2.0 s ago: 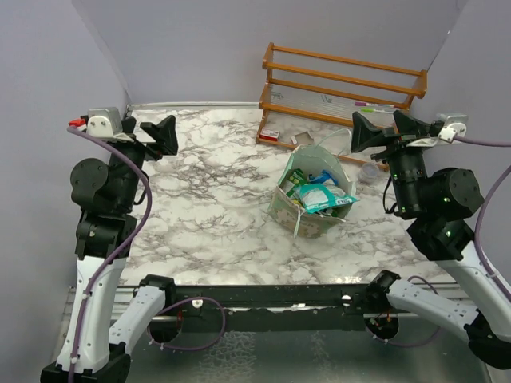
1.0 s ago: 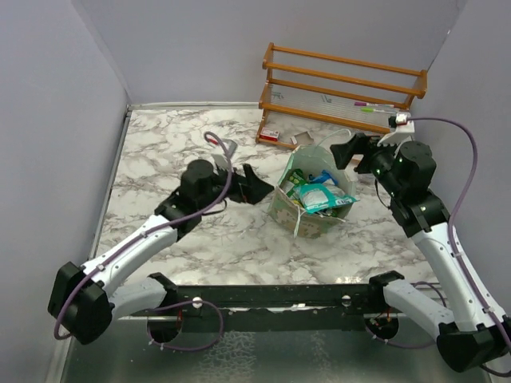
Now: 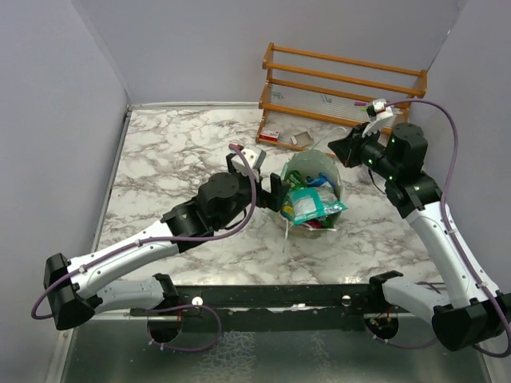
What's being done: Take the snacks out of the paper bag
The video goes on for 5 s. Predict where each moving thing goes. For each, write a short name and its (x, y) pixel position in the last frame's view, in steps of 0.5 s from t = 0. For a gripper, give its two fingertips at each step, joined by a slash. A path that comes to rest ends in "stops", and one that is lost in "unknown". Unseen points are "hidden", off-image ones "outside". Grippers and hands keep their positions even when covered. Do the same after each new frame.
green paper bag: (311, 194) (311, 194) (310, 194) (309, 194) (309, 194) (311, 196) (316, 203) (315, 203) (330, 209) (322, 215) (322, 216)
teal snack pouch: (314, 204) (328, 211) (333, 212) (328, 208) (326, 209) (327, 203) (304, 203) (250, 170) (219, 181) (220, 200) (227, 199)
green snack packet: (299, 188) hidden hidden hidden hidden hidden (325, 195) (323, 198) (324, 207) (316, 208) (316, 209)
yellow-green snack packet: hidden (332, 190) (332, 190) (332, 190) (332, 190) (332, 191) (333, 202) (333, 202) (346, 215) (335, 228) (335, 229)
blue candy packet: (321, 181) (321, 181) (321, 180) (321, 180) (321, 180) (322, 182) (323, 182) (323, 182) (345, 192) (342, 205) (342, 206)
robot's left gripper: (263, 171)/(291, 185) (313, 190)/(329, 220) (328, 206)/(347, 230) (335, 206)/(354, 227) (331, 209)/(339, 219) (328, 202)/(328, 203) (306, 185)/(307, 186) (247, 156)/(248, 157) (210, 154)/(210, 154) (215, 177)/(216, 177) (225, 172)/(240, 172)
robot's right gripper: (329, 142)/(329, 142) (326, 140)/(327, 140) (326, 141)/(326, 141) (327, 141)/(327, 141) (327, 142)/(327, 142) (331, 144)/(331, 144) (334, 144)/(334, 144) (338, 139)/(339, 139) (349, 140)/(350, 140) (325, 155)/(325, 154) (327, 156)/(327, 156)

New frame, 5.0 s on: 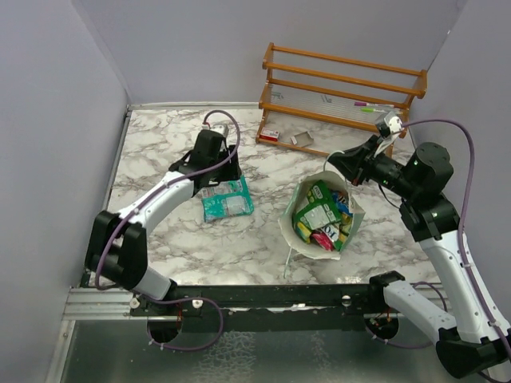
green paper bag: (322, 216) (323, 215) (323, 215) (323, 215) (323, 215) (323, 215) (324, 213) (326, 211) (327, 210) stops
green snack packet: (316, 209) (317, 208) (317, 205) (317, 204) (313, 203) (313, 203) (314, 197) (315, 188) (299, 171) hidden (177, 188)
robot's left gripper: (225, 172)/(240, 171) (283, 175)/(301, 190) (324, 210)/(336, 223) (319, 211)/(331, 225) (312, 208)/(324, 224) (313, 214)/(316, 219) (316, 206)/(317, 207) (313, 194)/(315, 196) (284, 170)/(286, 172) (209, 142)/(210, 142) (181, 171)/(182, 171)

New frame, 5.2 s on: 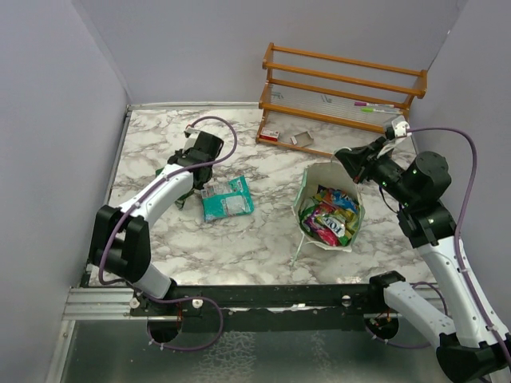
green paper bag: (329, 207) (331, 205) (330, 206) (323, 206) (318, 192) (318, 185) stops
green snack packet: (177, 188) (182, 198) (187, 198) stops
yellow-green snack packet: (336, 220) (337, 219) (336, 219) (329, 219) (323, 203) (322, 189) (320, 189) (320, 192) (321, 189) hidden hidden
blue candy packet: (343, 199) (343, 199) (343, 199) (336, 198) (329, 184) (326, 172) (323, 173) (321, 175) (322, 173) hidden hidden
robot's left gripper: (178, 178)/(178, 178) (180, 187)/(183, 188) (187, 161)/(208, 163) (251, 156)/(268, 169) (280, 170)/(295, 188) (275, 170)/(291, 187) (288, 184)/(303, 202) (302, 204)/(312, 214) (310, 201)/(317, 208) (313, 194)/(330, 214) (320, 193)/(329, 204)
robot's right gripper: (335, 151)/(335, 150) (334, 151)/(335, 151) (334, 150)/(335, 150) (331, 146)/(331, 146) (333, 124)/(334, 123) (336, 119)/(337, 118) (308, 155)/(308, 154) (310, 151)/(311, 150) (313, 149)/(313, 149) stops

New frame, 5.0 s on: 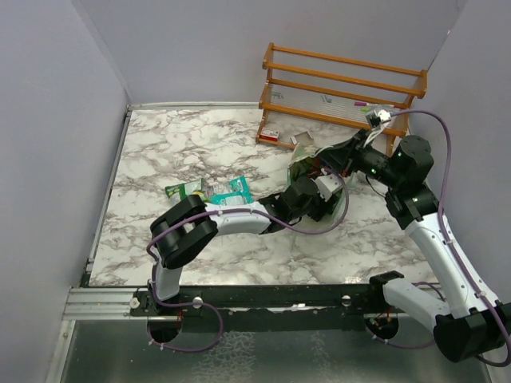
yellow-green snack packet: hidden hidden (318, 200) (317, 203) hidden hidden (316, 199) (312, 196) (267, 174) (182, 146) hidden
robot's left gripper: (320, 193)/(329, 204) (317, 197)/(317, 198) (305, 201)/(305, 201) (301, 196)/(315, 210) (296, 194)/(315, 212) (301, 201)/(303, 202) (297, 199)/(298, 201) (295, 196)/(297, 198) (251, 168)/(253, 170) (172, 158)/(175, 157) (154, 179)/(156, 179)

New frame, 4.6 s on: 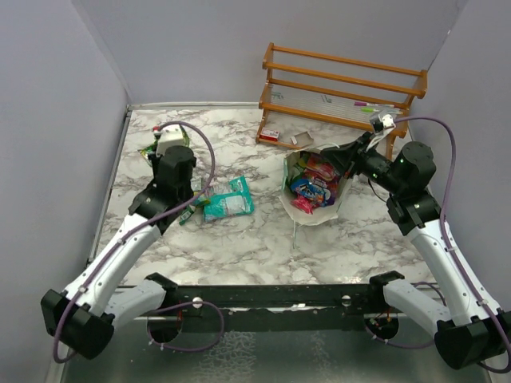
green paper bag: (315, 185) (314, 186) (314, 187) (314, 183) (315, 184) (313, 188) (311, 193) (308, 195) (309, 195) (309, 195) (313, 193)
yellow-green snack packet: (164, 148) hidden (161, 184) hidden (161, 184) stops
blue candy packet: (308, 190) (308, 190) (307, 191) (308, 188) (309, 188) (308, 192) (305, 195) (302, 195) hidden hidden (323, 199)
robot's left gripper: (161, 159)/(163, 158) (155, 183)/(157, 182) (150, 186)/(174, 181) (181, 167)/(209, 166) (241, 165)/(268, 177) (263, 191)/(284, 206) (305, 222)/(312, 230) (308, 211)/(316, 218) (304, 201)/(315, 210) (291, 192)/(311, 204) (307, 191)/(312, 195)
robot's right gripper: (321, 151)/(322, 150) (322, 152)/(322, 152) (322, 154)/(323, 154) (317, 160)/(318, 159) (310, 160)/(310, 160) (310, 168)/(311, 167) (310, 168)/(310, 167) (314, 167)/(314, 167) (316, 164)/(317, 163) (320, 161)/(320, 161) (322, 162)/(322, 161)

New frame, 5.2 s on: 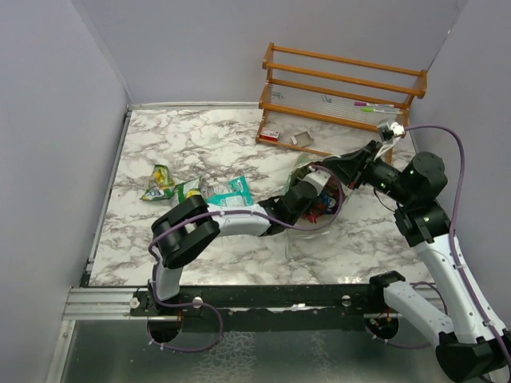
green paper bag: (315, 193) (317, 192) (320, 185) (323, 175) (322, 178) (321, 180) (317, 186) (314, 192) stops
blue candy packet: (323, 199) (318, 197) (302, 197) (271, 180) (227, 174) (184, 167) hidden hidden hidden (187, 171) (187, 171)
robot's left gripper: (310, 192)/(311, 194) (310, 193)/(312, 194) (301, 194)/(302, 195) (262, 173)/(263, 174) (187, 169)/(189, 169) (173, 168)/(174, 167) (173, 174)/(192, 163) (214, 158)/(236, 158) (282, 193)/(296, 210) (312, 218)/(316, 223) (313, 219)/(314, 221)
robot's right gripper: (323, 161)/(324, 160) (327, 160)/(327, 160) (334, 160)/(335, 159) (339, 167)/(340, 167) (341, 172)/(342, 171) (343, 173)/(344, 172) (337, 176)/(337, 175) (321, 190)/(322, 189) (317, 198)/(317, 197) (319, 194)/(320, 193) (322, 187)/(323, 186)

